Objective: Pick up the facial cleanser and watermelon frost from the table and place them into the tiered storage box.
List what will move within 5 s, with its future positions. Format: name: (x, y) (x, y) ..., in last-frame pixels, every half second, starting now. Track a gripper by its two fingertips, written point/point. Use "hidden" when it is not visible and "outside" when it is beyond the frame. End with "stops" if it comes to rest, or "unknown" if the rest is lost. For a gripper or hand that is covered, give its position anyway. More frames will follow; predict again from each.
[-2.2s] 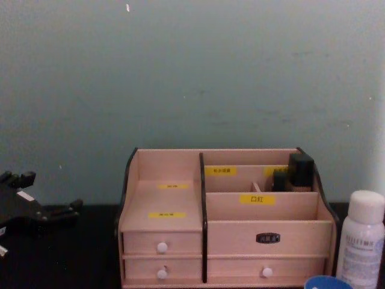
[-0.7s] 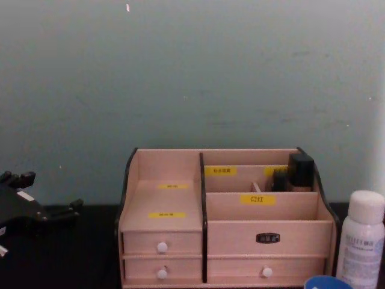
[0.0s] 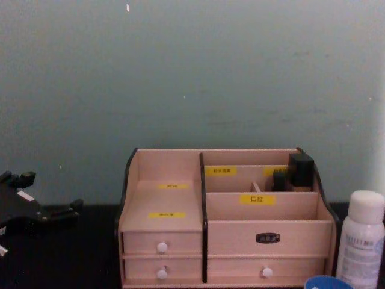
robot's right gripper: (375, 209)/outside (375, 209)/outside (380, 215)/outside outside outside (382, 271)/outside (355, 262)/outside (338, 251)/(382, 230) (333, 249)/(378, 228) (336, 247)/(374, 229) (342, 244)/(368, 231)

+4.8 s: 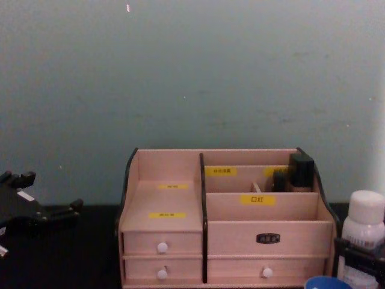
white spray bottle: (362, 247) (364, 245) (372, 208) (359, 161) (311, 139) (277, 134) (259, 135) (249, 135) (244, 143) (243, 156) (242, 169)
robot's right gripper: (341, 244)/(368, 231) (343, 241)/(370, 228) (354, 194)/(381, 182) (337, 148)/(363, 138) (291, 130)/(315, 121) (259, 125)/(282, 118) (243, 127)/(266, 120) (232, 129)/(255, 122) (227, 128)/(250, 121) (225, 141)/(248, 134) (226, 163)/(248, 155)

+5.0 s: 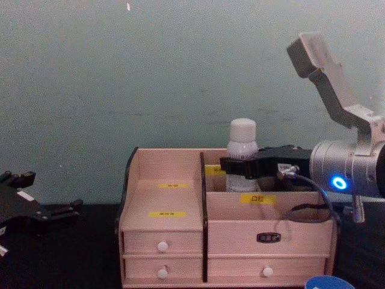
robot's right gripper: (226, 163)/(248, 155) (226, 170)/(248, 161) (223, 171)/(253, 160) (221, 167)/(258, 154) (229, 149)/(268, 136) (256, 178)/(295, 160) (280, 224)/(316, 200) (299, 258)/(334, 229) (305, 278)/(339, 246) outside/(345, 257) outside/(346, 266)

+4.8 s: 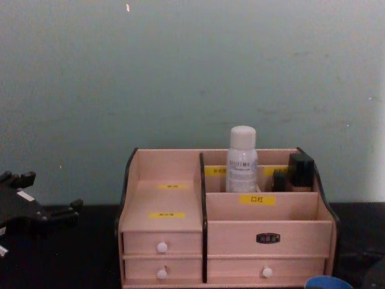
frosted cream jar with blue lid: (327, 287) (327, 287) (327, 287) (327, 287) (327, 286) (324, 277) (319, 266) (283, 222) (245, 181) (213, 166) (186, 158)
robot's right gripper: outside/(345, 261) outside/(345, 272) outside/(343, 278) outside/(343, 279) outside/(338, 282) outside/(337, 280) (305, 262)/(330, 238) (272, 203)/(299, 185) (230, 172)/(257, 156) (196, 154)/(223, 140) (171, 148)/(198, 136)

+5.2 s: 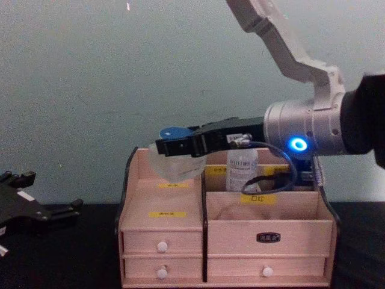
frosted cream jar with blue lid: (177, 155) (169, 170) (167, 183) stops
robot's right gripper: (161, 146)/(189, 134) (154, 162)/(181, 149) (152, 175)/(178, 162) (152, 178)/(178, 165) (149, 183)/(185, 165) (149, 182)/(185, 164) (156, 146)/(194, 131) (222, 99)/(263, 89) (321, 112)/(368, 104) (350, 168)/outside (342, 202)/outside

